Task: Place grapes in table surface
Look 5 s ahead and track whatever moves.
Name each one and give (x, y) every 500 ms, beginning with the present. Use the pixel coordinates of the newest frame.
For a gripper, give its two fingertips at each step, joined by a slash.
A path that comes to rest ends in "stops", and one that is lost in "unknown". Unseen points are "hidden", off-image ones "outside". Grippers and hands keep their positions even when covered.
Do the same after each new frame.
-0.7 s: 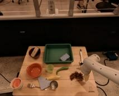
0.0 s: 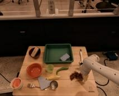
robot's right gripper: (85, 81)/(76, 70) (83, 82)/(75, 71) (79, 79)/(76, 75) (78, 77)/(77, 76) (78, 76)/(78, 75) (79, 75)/(77, 74) (78, 75)/(77, 73) (77, 75)/(76, 74) (76, 76)/(75, 75) (75, 76)/(74, 76) (74, 77)/(74, 76)

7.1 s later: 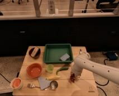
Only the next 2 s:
bunch of dark red grapes: (74, 77) (74, 77) (74, 77) (73, 80) (71, 83)
robot's right gripper: (74, 77)/(73, 76) (74, 77)/(73, 76) (74, 77)/(73, 76) (72, 80)/(71, 79) (72, 84)/(69, 82)

